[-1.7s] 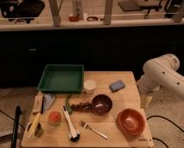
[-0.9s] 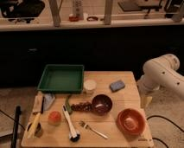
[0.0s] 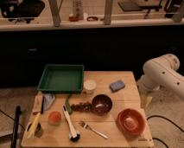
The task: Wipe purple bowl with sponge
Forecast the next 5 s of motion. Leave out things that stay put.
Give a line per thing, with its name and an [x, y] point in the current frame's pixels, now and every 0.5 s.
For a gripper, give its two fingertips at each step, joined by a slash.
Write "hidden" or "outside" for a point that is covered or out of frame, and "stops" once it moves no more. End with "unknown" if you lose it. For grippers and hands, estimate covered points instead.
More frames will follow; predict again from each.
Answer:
robot's right gripper: [143, 108]/[138, 87] [143, 108]/[138, 87] [143, 108]/[138, 87] [143, 108]/[138, 87] [135, 104]/[129, 84] [131, 104]/[125, 85] [130, 103]/[122, 84] [128, 102]/[120, 84] [127, 102]/[120, 83] [126, 101]/[119, 83] [126, 100]/[119, 82]

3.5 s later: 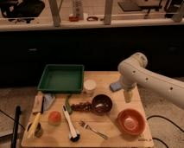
robot's right gripper: [128, 102]/[120, 84] [127, 102]/[120, 83] [126, 101]/[119, 83] [126, 100]/[119, 82] [125, 99]/[118, 81] [125, 98]/[118, 81] stops

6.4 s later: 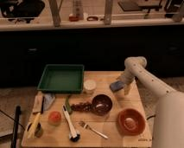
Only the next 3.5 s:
blue sponge: [117, 86] [118, 86] [118, 85] [119, 85] [119, 85] [120, 84] stops
robot's right gripper: [126, 95]/[118, 81] [125, 95]/[117, 82] [122, 94]/[115, 84] [119, 90]/[118, 88] [120, 88]/[119, 87] [121, 83]/[121, 82] stops

